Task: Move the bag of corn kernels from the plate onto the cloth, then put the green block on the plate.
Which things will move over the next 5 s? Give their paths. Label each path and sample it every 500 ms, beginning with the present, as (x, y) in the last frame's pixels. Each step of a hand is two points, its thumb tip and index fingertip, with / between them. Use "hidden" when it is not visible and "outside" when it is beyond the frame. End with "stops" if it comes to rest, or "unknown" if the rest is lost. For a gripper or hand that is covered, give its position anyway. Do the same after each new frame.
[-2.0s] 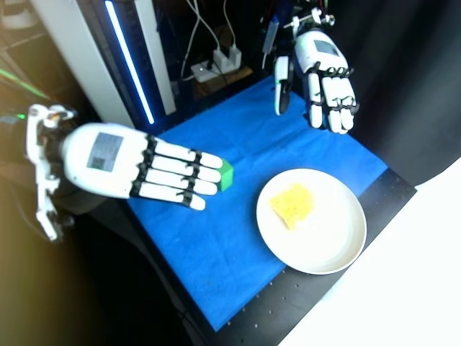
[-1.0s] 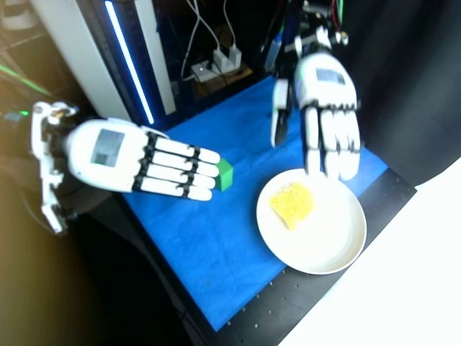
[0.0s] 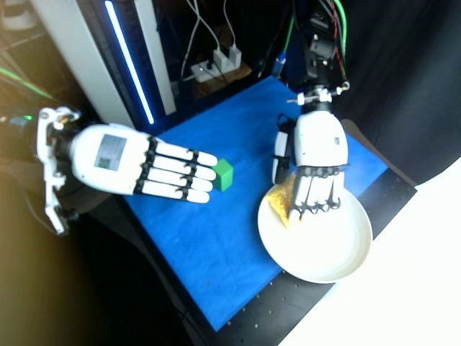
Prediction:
bag of yellow corn kernels: (290, 200) (293, 199) (296, 199) (297, 198) (297, 198) (299, 199) (303, 200) (307, 201) (304, 189) (302, 154) (289, 134)
white round plate: (315, 229) (312, 226) (309, 222) (308, 220) (308, 220) (307, 219) (306, 218) (305, 216) (305, 212) (304, 208) (304, 208)
left white robot hand: (169, 148)/(216, 161) (168, 149)/(216, 163) (168, 151)/(215, 164) (168, 151)/(215, 165) (168, 152)/(215, 165) (168, 153)/(214, 166) (167, 154)/(213, 167) (167, 155)/(213, 168) stops
right white robot hand: (276, 183)/(293, 223) (283, 165)/(297, 200) (290, 147)/(301, 177) (293, 140)/(305, 168) (292, 155)/(316, 186) (295, 171)/(329, 207) (297, 181)/(324, 212) (299, 190)/(319, 218) (292, 186)/(310, 209) (291, 151)/(307, 172) (273, 122)/(294, 146)

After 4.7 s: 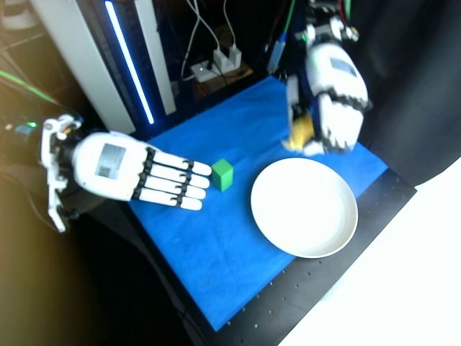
bag of yellow corn kernels: (303, 135) (280, 133) (267, 133) stops
left white robot hand: (165, 156)/(210, 171) (165, 154)/(211, 169) (166, 153)/(212, 170) (178, 152)/(225, 169) (197, 151)/(246, 163) (208, 156)/(247, 161) (221, 168)/(239, 162) (251, 176)/(269, 170) (282, 185)/(299, 178) (270, 171)/(298, 165) (231, 142)/(277, 138)
right white robot hand: (293, 131)/(307, 151) (259, 116)/(286, 142) (245, 100)/(287, 127) (261, 91)/(313, 109) (270, 91)/(323, 103) (271, 92)/(323, 103) (272, 92)/(324, 104) (272, 94)/(323, 106) (272, 95)/(322, 108) (273, 94)/(323, 106) (275, 91)/(325, 100)

